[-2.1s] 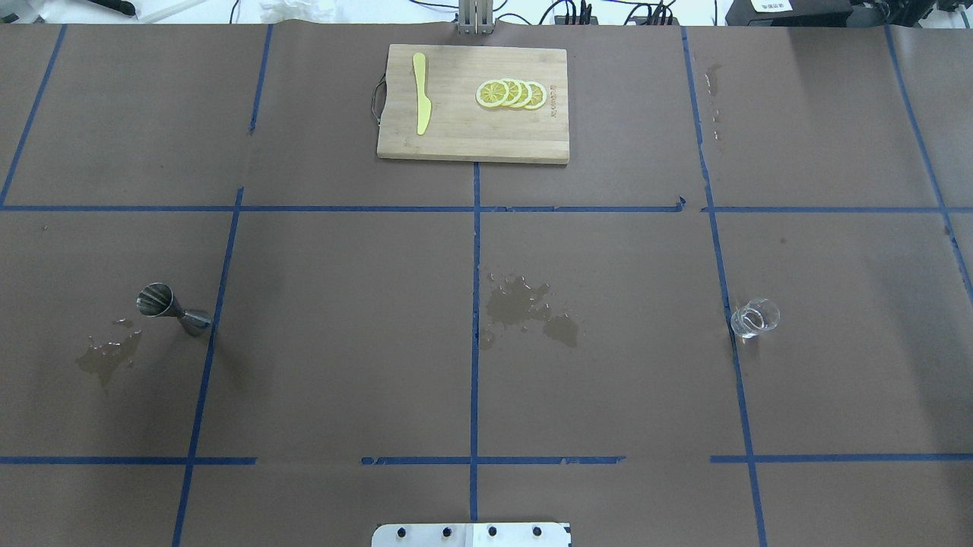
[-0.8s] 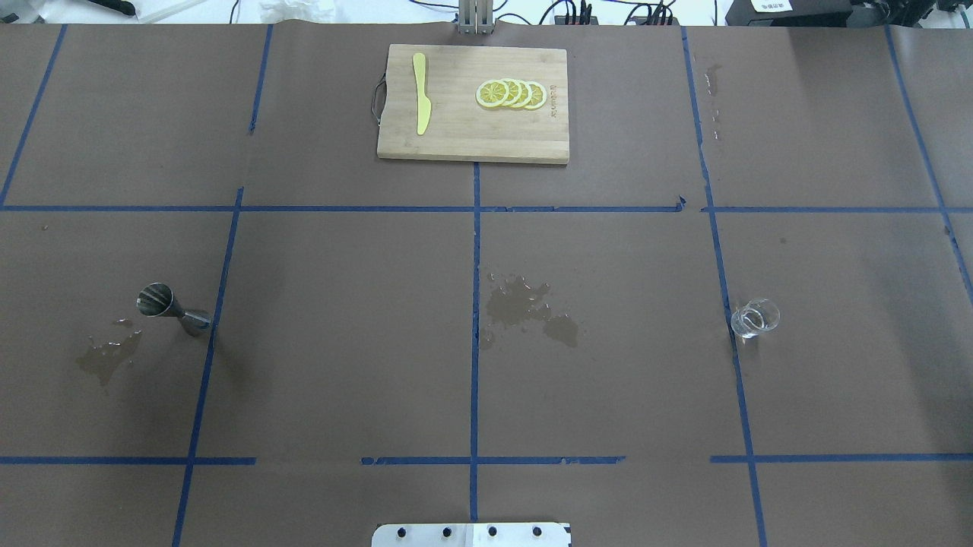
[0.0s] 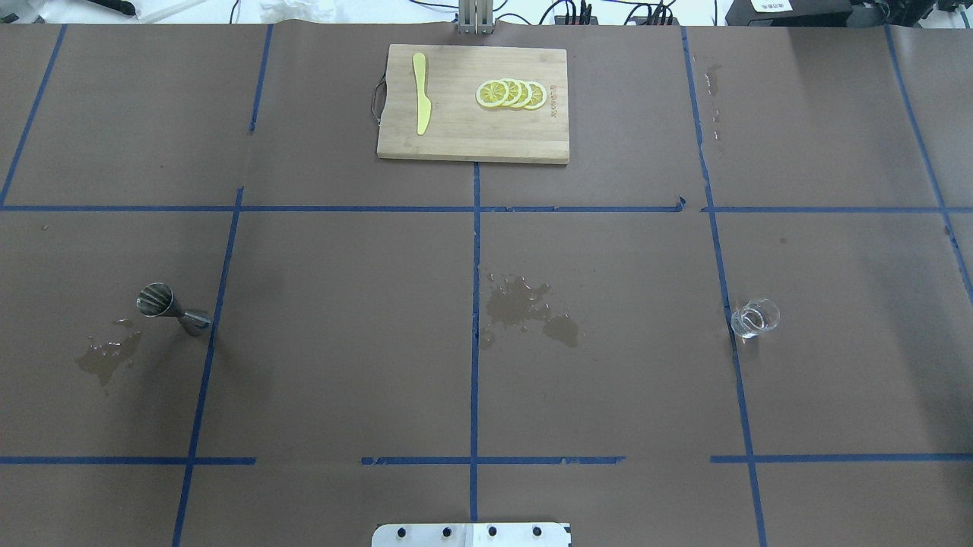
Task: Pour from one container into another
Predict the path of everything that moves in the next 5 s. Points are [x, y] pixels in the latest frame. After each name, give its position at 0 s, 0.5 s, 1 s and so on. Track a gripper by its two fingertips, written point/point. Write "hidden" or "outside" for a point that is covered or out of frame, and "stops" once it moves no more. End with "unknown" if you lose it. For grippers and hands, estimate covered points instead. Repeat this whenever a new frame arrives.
robot's left gripper: outside outside outside outside/[16, 190] [64, 203]/[118, 227] [92, 248]/[151, 263] [118, 270]/[177, 283] [129, 283]/[186, 295] [143, 290]/[199, 303] [147, 295]/[200, 308] [167, 297]/[203, 306]

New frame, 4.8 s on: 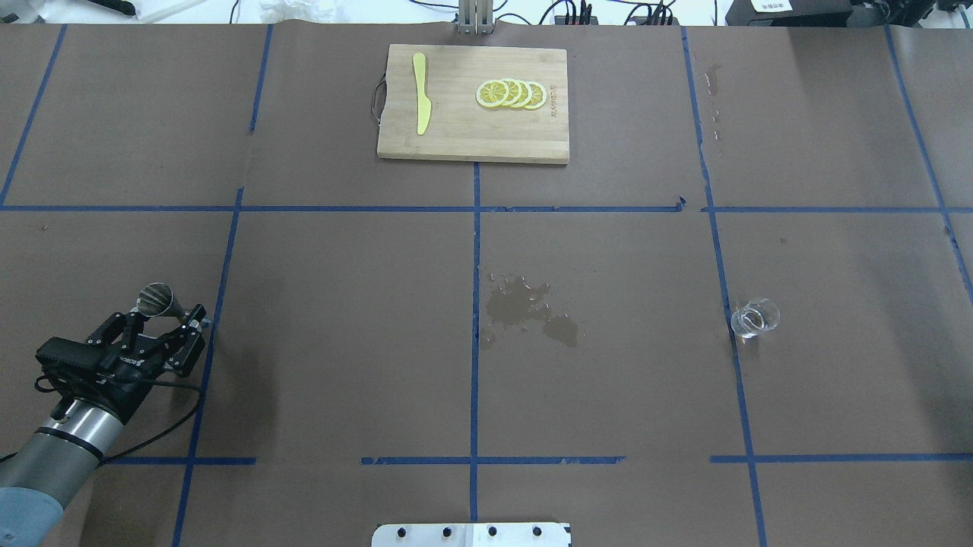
steel jigger: [173, 310] [173, 310] [169, 307] [166, 305] [178, 308] [194, 294] [243, 248] [316, 203] [396, 187] [468, 199] [479, 202]
robot's left gripper: [159, 297]/[203, 308] [173, 298]/[201, 305] [176, 298]/[192, 302] [179, 297]/[191, 301] [193, 299]/[204, 306] [214, 285]/[222, 296] [247, 248]/[251, 262] [336, 204]/[337, 219] [412, 190]/[414, 204] [482, 208]/[485, 222] [486, 212]/[489, 226]

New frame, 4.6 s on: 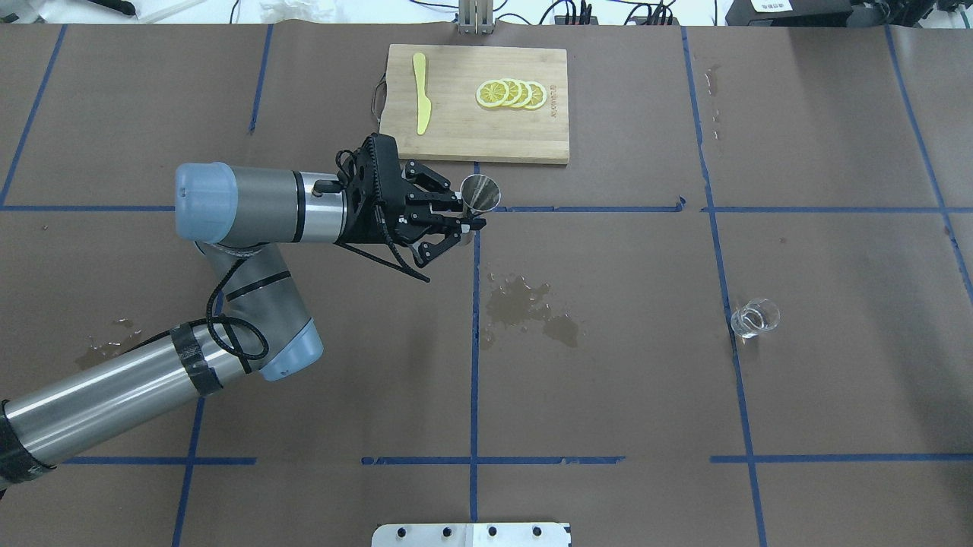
robot's right gripper: outside [966, 180]/outside [833, 224]/[901, 240] [764, 259]/[831, 276] [736, 283]/[799, 297] [738, 289]/[799, 299] [739, 299]/[800, 307] [728, 305]/[788, 312] [731, 307]/[789, 313] [742, 305]/[779, 308] [741, 305]/[779, 309]

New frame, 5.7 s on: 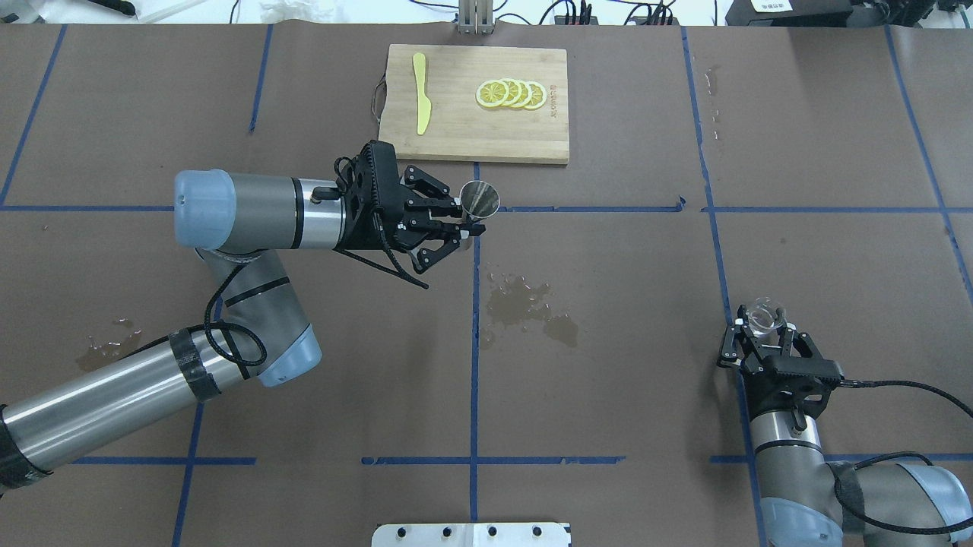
small clear glass cup: [760, 318] [752, 308] [740, 283] [702, 239] [661, 206] [618, 193] [589, 188] [568, 187] [550, 180] [540, 177] [532, 176]
robot's right gripper: [743, 305]/[775, 308] [733, 297]/[766, 299] [721, 267]/[757, 267] [686, 220]/[725, 218] [637, 199]/[678, 192] [592, 182]/[634, 171] [567, 179]/[608, 166] [551, 181]/[590, 166] [535, 177]/[573, 160] [533, 177]/[569, 159] [525, 175]/[560, 155]

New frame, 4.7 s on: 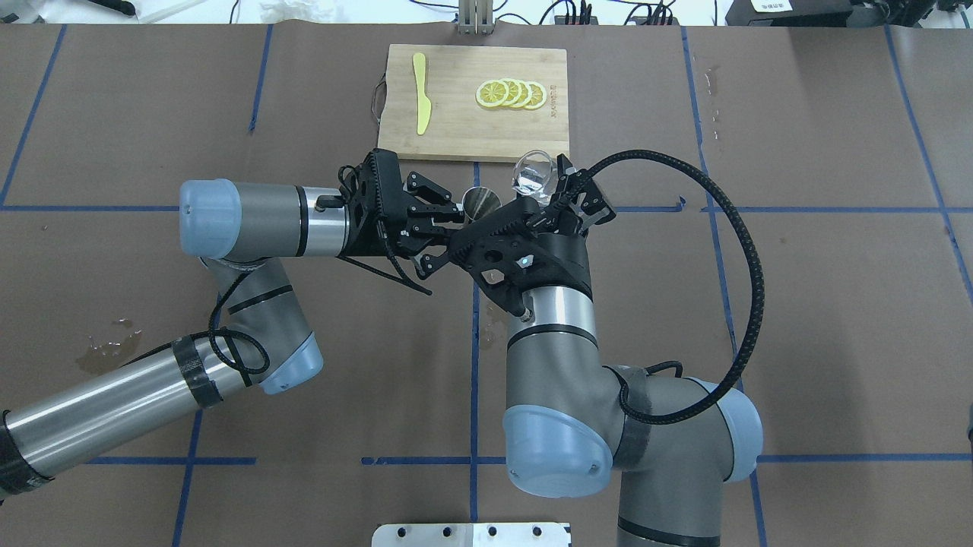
small clear glass cup: [535, 176] [530, 175] [522, 176] [517, 176] [509, 174] [506, 169] stops
robot's right gripper: [527, 175]/[562, 156] [525, 174]/[558, 154] [512, 176]/[543, 155] [510, 176]/[540, 154] [509, 174]/[536, 149] [509, 168]/[531, 141] stops

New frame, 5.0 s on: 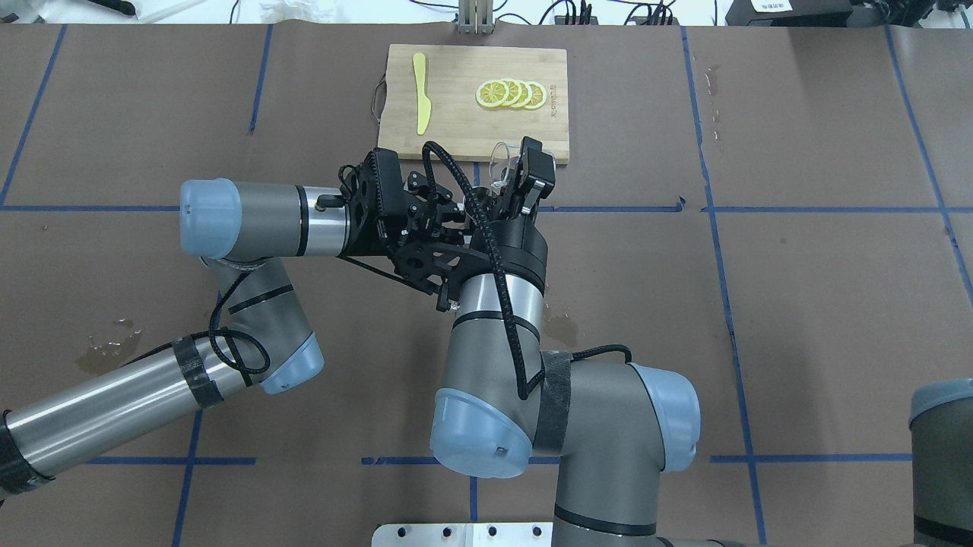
steel jigger: [480, 213] hidden hidden hidden hidden [418, 186] [314, 189] [171, 212] [71, 187] [44, 179] [80, 217]
small clear glass cup: [508, 166] [509, 162] [510, 158] [512, 156] [515, 156] [518, 157] [521, 158] [523, 157] [525, 155] stops
robot's left gripper: [487, 220]/[489, 234] [487, 220]/[490, 234] [487, 220]/[490, 234] [487, 220]/[490, 234] [480, 212]/[483, 226] [438, 187]/[442, 202] [338, 192]/[342, 206] [197, 215]/[202, 229] [81, 176]/[90, 187] [65, 169]/[75, 176] [111, 212]/[120, 219]
robot's right gripper: [513, 166]/[530, 136] [511, 163]/[528, 133] [508, 153]/[534, 124] [507, 155]/[537, 128] [510, 156]/[540, 130] [514, 158]/[544, 132] [515, 159]/[545, 132] [518, 158]/[547, 132] [521, 156]/[551, 129] stops

